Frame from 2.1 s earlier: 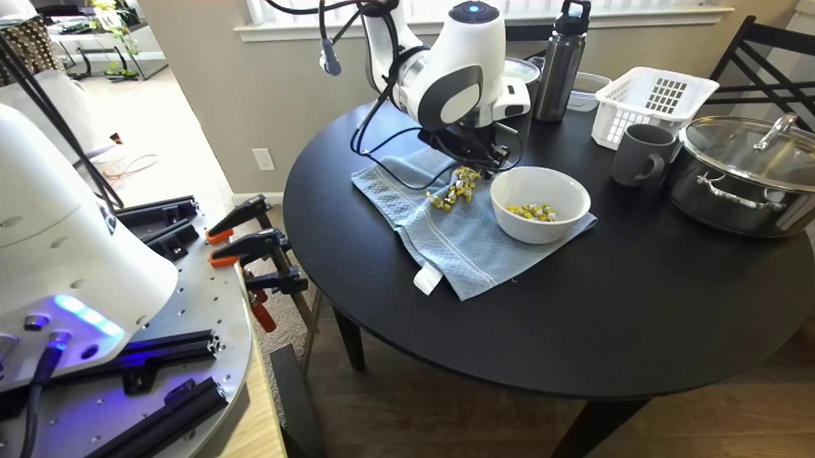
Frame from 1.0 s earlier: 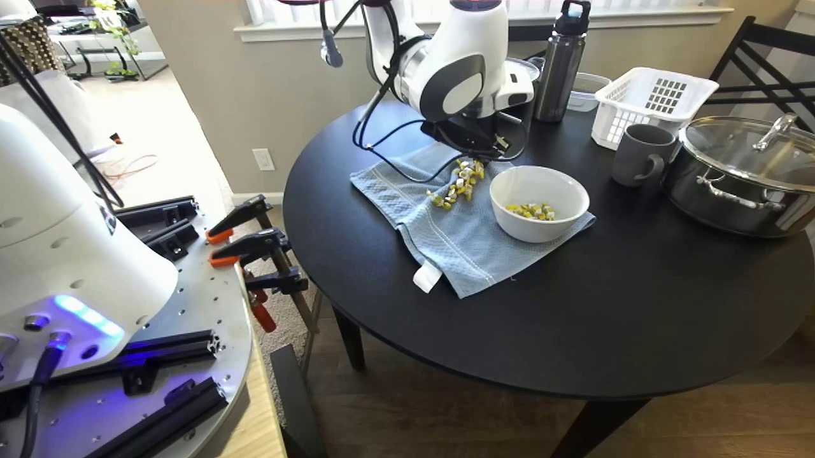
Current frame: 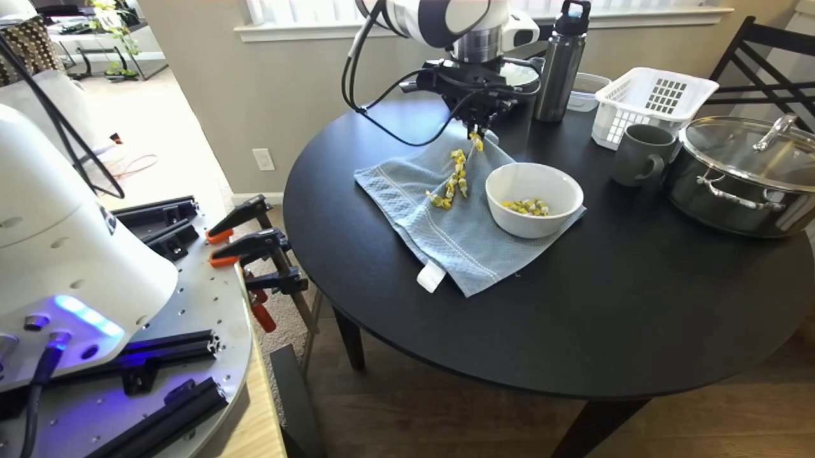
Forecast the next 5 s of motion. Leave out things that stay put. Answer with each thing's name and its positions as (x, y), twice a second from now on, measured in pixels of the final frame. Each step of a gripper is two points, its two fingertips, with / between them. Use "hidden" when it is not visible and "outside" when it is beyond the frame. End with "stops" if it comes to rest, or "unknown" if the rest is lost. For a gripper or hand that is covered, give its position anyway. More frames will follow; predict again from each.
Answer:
gold-wrapped candy: (476, 141) (460, 168) (460, 168) (460, 168) (460, 168) (460, 168) (460, 168) (467, 156) (474, 143) (485, 134) (504, 133)
gripper: (480, 140)/(472, 138) (473, 145)/(466, 144) (469, 149)/(468, 149) (473, 168)/(456, 162) (483, 164)/(448, 155) (478, 167)/(444, 159) (469, 169)/(453, 164) (464, 165)/(461, 164) (474, 149)/(473, 149) (483, 121)/(482, 121) (506, 108)/(505, 108)

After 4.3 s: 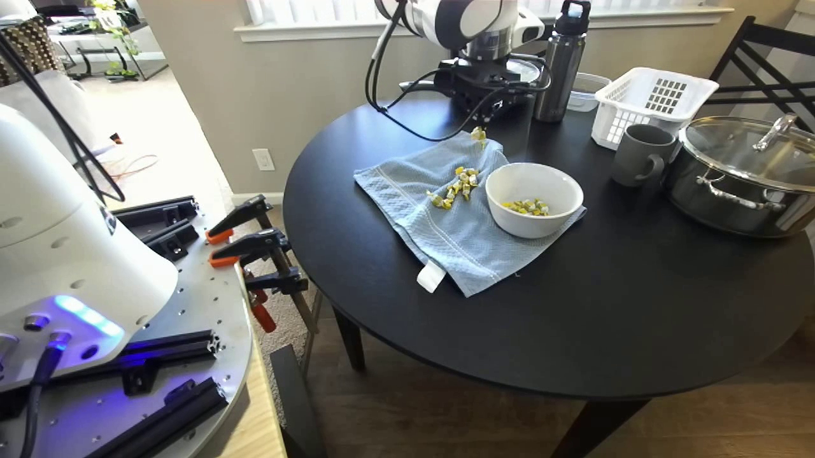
gold-wrapped candy: (479, 135) (498, 133) (517, 132) (525, 149) (525, 179) (525, 204) stops
gripper: (481, 129)/(481, 129) (495, 114)/(495, 114) (523, 107)/(522, 107) (528, 142)/(519, 142) (518, 132)/(485, 133) (481, 146)/(439, 143) (463, 177)/(423, 170) (470, 191)/(432, 181) (468, 198)/(446, 191) (459, 192)/(452, 189) (460, 190)/(449, 185)

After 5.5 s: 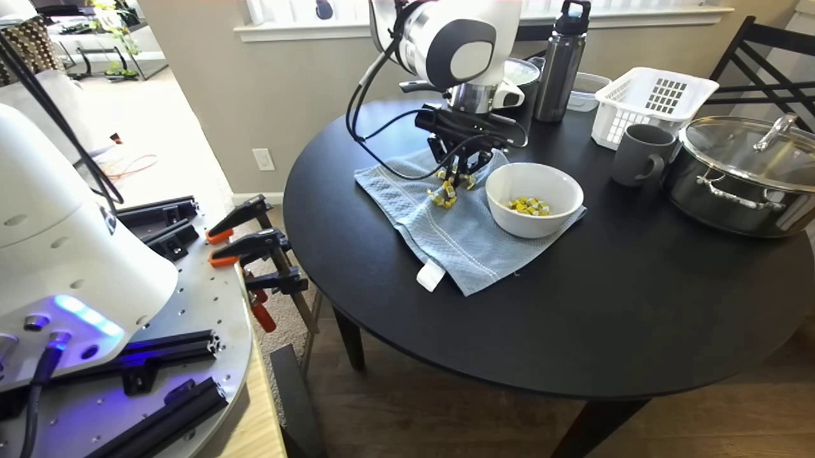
gold-wrapped candy: (453, 181) (462, 165) (487, 142) (499, 159) (509, 182) (517, 201) stops
gripper: (455, 185)/(449, 183) (465, 168)/(459, 165) (488, 146)/(481, 144) (531, 145)/(522, 145) (526, 149)/(495, 149) (483, 137)/(441, 133) (470, 167)/(433, 156) (469, 175)/(433, 163) (458, 175)/(423, 163) (448, 178)/(427, 171) (438, 177)/(435, 176)

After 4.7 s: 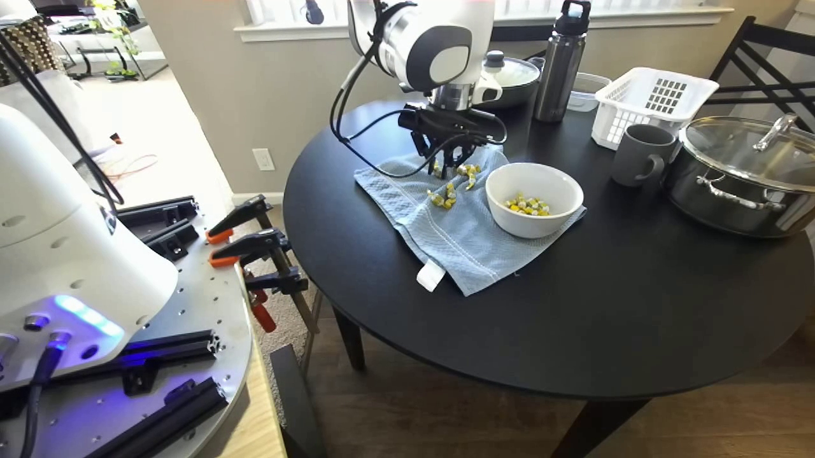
gold-wrapped candy: (438, 173) (451, 154) (464, 136) (479, 120) (513, 138) (532, 169) (532, 204) stops
gripper: (444, 178)/(431, 173) (437, 176)/(437, 176) (447, 156)/(446, 156) (477, 124)/(477, 123) (515, 141)/(515, 141) (522, 157)/(510, 155) (496, 145)/(463, 140) (479, 162)/(439, 153) (478, 170)/(439, 162) (481, 171)/(443, 164) (478, 173)/(453, 169)

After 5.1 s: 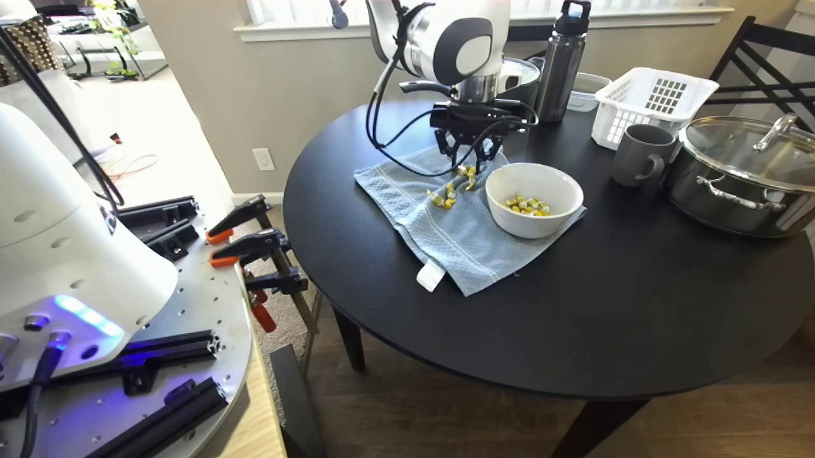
gold-wrapped candy: (461, 169) (461, 171) (475, 158) (493, 140) (510, 149) (526, 197) (530, 206) stops
gripper: (477, 173)/(454, 170) (465, 176)/(458, 175) (469, 161)/(462, 160) (483, 135)/(476, 135) (527, 140)/(518, 141) (551, 150)/(527, 153) (482, 138)/(444, 141) (462, 158)/(423, 156) (478, 168)/(438, 164) (488, 181)/(450, 176) (480, 183)/(460, 180)

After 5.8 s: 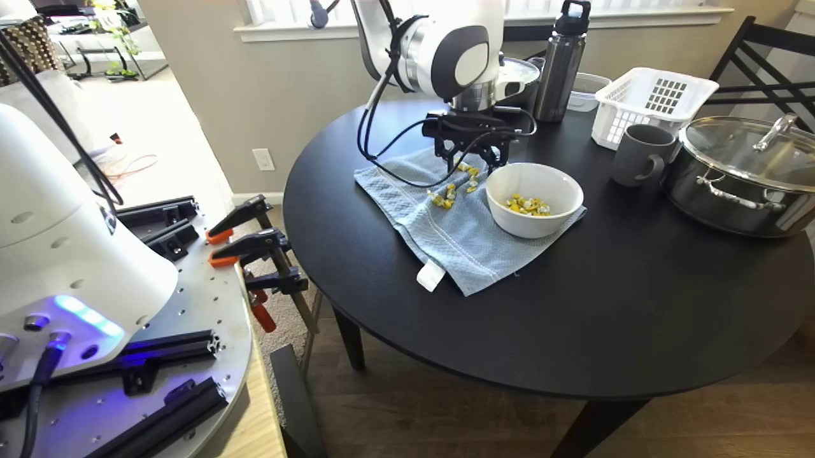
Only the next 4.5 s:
gold-wrapped candy: (472, 186) (472, 186) (475, 183) (483, 178) (503, 169) (523, 161) (534, 183) (535, 204) stops
gripper: (489, 180)/(453, 174) (492, 182)/(464, 177) (485, 183)/(476, 181) (477, 174)/(471, 173) (491, 140)/(484, 139) (531, 138)/(522, 139) (532, 146)/(504, 150) (489, 142)/(446, 146) (474, 162)/(434, 160) (488, 167)/(448, 165)

